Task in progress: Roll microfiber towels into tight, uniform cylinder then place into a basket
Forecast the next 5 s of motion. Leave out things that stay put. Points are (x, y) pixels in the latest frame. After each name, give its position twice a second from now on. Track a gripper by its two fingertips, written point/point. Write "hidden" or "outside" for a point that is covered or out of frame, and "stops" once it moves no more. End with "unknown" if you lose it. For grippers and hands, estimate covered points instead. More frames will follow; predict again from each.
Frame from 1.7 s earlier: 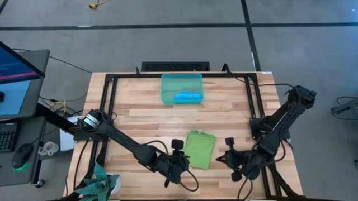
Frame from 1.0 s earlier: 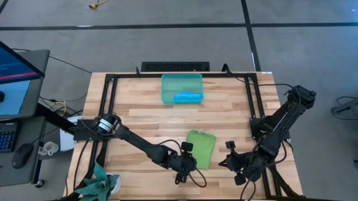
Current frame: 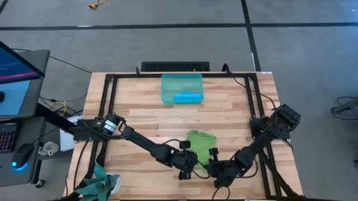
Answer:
green microfiber towel: (199, 150) (200, 152) (201, 154) (201, 154) (201, 154) (201, 154) (201, 153) (200, 153) (200, 153) (201, 155) (202, 163)
robot's left gripper: (195, 158)/(195, 162) (192, 161)/(193, 165) (190, 168)/(191, 171) (191, 168)/(191, 172) (197, 175)/(196, 179) (197, 172)/(195, 179) (193, 166)/(192, 174) (192, 166)/(191, 173) (191, 164)/(190, 171) (191, 165)/(191, 170) (190, 176)/(190, 177)
robot's right gripper: (203, 167)/(203, 166) (207, 168)/(207, 168) (213, 172)/(213, 172) (220, 176)/(220, 176) (225, 184)/(225, 182) (222, 181)/(220, 174) (214, 179)/(211, 172) (210, 173)/(208, 167) (211, 171)/(210, 165) (210, 168)/(210, 168) (213, 183)/(213, 183)

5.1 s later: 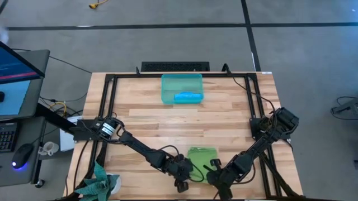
green microfiber towel: (202, 165) (199, 166) (196, 163) stops
robot's left gripper: (189, 178)/(189, 178) (187, 181)/(187, 181) (187, 180)/(187, 181) (187, 180)/(187, 181) (187, 179)/(188, 183) (184, 176)/(184, 180) (194, 181)/(194, 186) (193, 177)/(193, 181) (188, 175)/(189, 178) stops
robot's right gripper: (213, 185)/(213, 184) (212, 184)/(212, 184) (209, 175)/(209, 174) (208, 173)/(208, 173) (208, 173)/(208, 173) (208, 173)/(208, 173) (208, 173)/(208, 173) (208, 173)/(208, 173) (207, 174)/(208, 172) (210, 174)/(210, 170) (215, 172)/(215, 168)

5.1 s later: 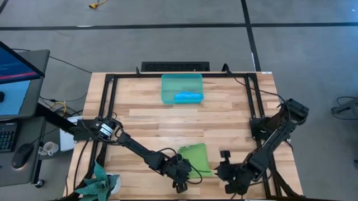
green microfiber towel: (194, 161) (194, 161) (194, 161) (194, 161) (194, 161) (193, 160) (191, 158) (189, 156) (189, 152) stops
robot's left gripper: (187, 176)/(187, 179) (186, 176)/(187, 179) (186, 175)/(187, 179) (186, 176)/(187, 179) (186, 175)/(187, 179) (186, 176)/(187, 179) (185, 174)/(186, 178) (182, 168)/(182, 172) (182, 167)/(183, 172) (186, 162)/(187, 166) (182, 162)/(182, 165)
robot's right gripper: (215, 173)/(214, 169) (212, 184)/(211, 180) (210, 182)/(208, 178) (210, 181)/(208, 177) (208, 180)/(207, 176) (204, 172)/(204, 168) (204, 172)/(205, 168) (200, 170)/(200, 167) stops

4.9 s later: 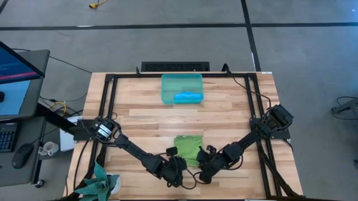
green microfiber towel: (188, 151) (187, 151) (187, 151) (187, 151) (187, 151) (187, 151) (188, 151) (192, 154) (196, 157) stops
robot's left gripper: (182, 162)/(183, 166) (181, 162)/(182, 166) (181, 162)/(182, 166) (181, 162)/(182, 166) (181, 162)/(182, 166) (181, 162)/(182, 166) (181, 162)/(182, 166) (181, 163)/(181, 167) (181, 168)/(181, 172) (184, 169)/(183, 173) (185, 167)/(184, 173)
robot's right gripper: (198, 168)/(199, 164) (200, 167)/(201, 163) (211, 171)/(211, 166) (206, 171)/(204, 167) (203, 168)/(200, 162) (200, 162)/(198, 156) (199, 156)/(199, 155) (203, 168)/(203, 168) (205, 171)/(205, 171) stops

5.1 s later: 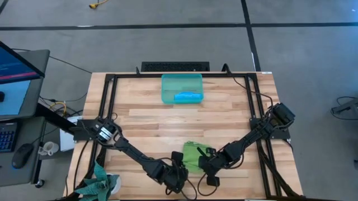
green microfiber towel: (196, 157) (196, 157) (198, 165) (197, 171) (196, 165) (197, 172) stops
robot's left gripper: (185, 166)/(184, 172) (184, 161)/(184, 166) (183, 178)/(183, 178) (182, 181)/(182, 181) (180, 177)/(180, 177) (181, 181)/(181, 182) (180, 174)/(181, 174) (181, 171)/(182, 172) (180, 169)/(181, 174) (179, 165)/(180, 169) (182, 164)/(183, 169)
robot's right gripper: (204, 172)/(204, 171) (204, 173)/(204, 172) (208, 182)/(208, 181) (208, 185)/(208, 185) (205, 175)/(205, 175) (208, 184)/(208, 184) (207, 178)/(207, 178) stops

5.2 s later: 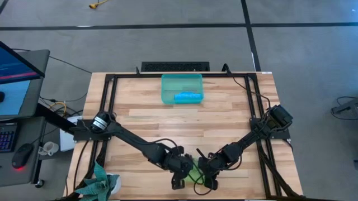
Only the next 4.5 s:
green microfiber towel: (196, 170) (196, 170) (196, 170) (196, 170) (197, 171) (199, 171) (201, 169) (201, 166) stops
robot's left gripper: (186, 169)/(186, 174) (191, 180)/(190, 185) (192, 182)/(191, 187) (189, 172)/(188, 177) (186, 174)/(187, 179) (185, 175)/(186, 180) (191, 175)/(192, 179) (193, 170)/(195, 173) stops
robot's right gripper: (207, 177)/(207, 177) (207, 177)/(207, 177) (207, 178)/(207, 177) (207, 178)/(207, 177) (207, 178)/(207, 177) (209, 182)/(209, 177) (217, 179)/(215, 174) (214, 181)/(212, 176) (213, 177)/(209, 170) (213, 173)/(211, 166)

